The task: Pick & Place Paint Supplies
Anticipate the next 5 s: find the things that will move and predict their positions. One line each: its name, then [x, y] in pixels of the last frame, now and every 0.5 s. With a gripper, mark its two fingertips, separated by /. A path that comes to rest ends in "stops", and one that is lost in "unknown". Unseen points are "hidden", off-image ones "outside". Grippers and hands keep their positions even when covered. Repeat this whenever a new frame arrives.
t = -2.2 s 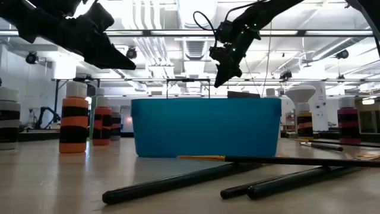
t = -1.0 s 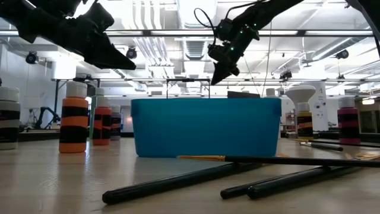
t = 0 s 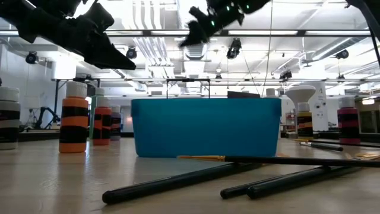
robot's right gripper: [179, 44]/[179, 44] [200, 32]/[200, 32] [213, 27]/[213, 27] [259, 36]/[259, 36] [279, 86]/[276, 86] [286, 119]/[283, 119] [284, 127]/[283, 128] [288, 135]/[286, 135] [288, 139]/[286, 139] [290, 145]/[289, 145] [290, 145]/[289, 145]

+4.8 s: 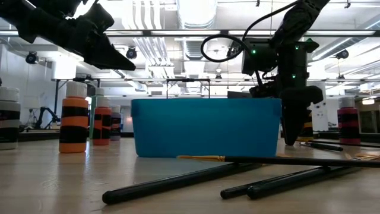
thin black paintbrush: [336, 143] [336, 143] [334, 140] [284, 102] [233, 65] [208, 63] [198, 74] [198, 91] [195, 107] [194, 114] [195, 119]
robot's right gripper: [290, 145]/[289, 145] [290, 145]/[289, 145] [288, 140]/[288, 140] [269, 105]/[269, 105] [209, 43]/[209, 44] [189, 26]/[189, 26] [199, 46]/[199, 46] [194, 64]/[194, 64] [189, 82]/[189, 82] [189, 88]/[189, 88] [190, 93]/[190, 93]

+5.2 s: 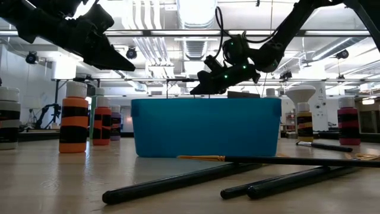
robot's right gripper: [191, 93]/[191, 93] [191, 93]/[191, 93] [189, 93]/[192, 93] [187, 90]/[192, 90] [189, 78]/[194, 80] [191, 68]/[196, 70] [191, 37]/[195, 40] outside outside [239, 13]/[239, 13] outside

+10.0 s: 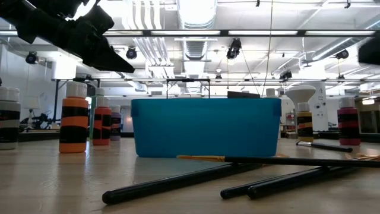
thin black paintbrush: hidden [324, 7] [202, 11] [202, 31] [202, 50] [202, 70] [199, 90] [198, 103] [199, 112] [200, 116] [201, 119]
robot's right gripper: outside outside outside outside [203, 16]/[203, 16] [199, 44]/[199, 44] [194, 65]/[194, 65] [192, 80]/[192, 80] [193, 87]/[193, 87] [194, 90]/[194, 90] [195, 93]/[195, 93]

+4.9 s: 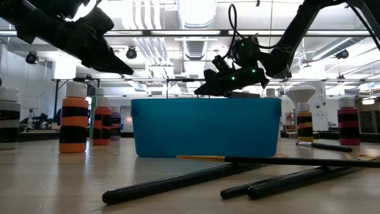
robot's left gripper: [132, 74]/[130, 72] [132, 74]/[130, 72] [132, 74]/[130, 72] [132, 74]/[130, 72] [132, 74]/[130, 72] [132, 73]/[132, 70] [128, 58]/[124, 50] outside [162, 57]/[145, 50] [167, 90]/[146, 88] [185, 114]/[166, 116]
robot's right gripper: [195, 93]/[195, 93] [193, 91]/[195, 92] [203, 30]/[205, 33] outside outside outside outside outside outside outside outside

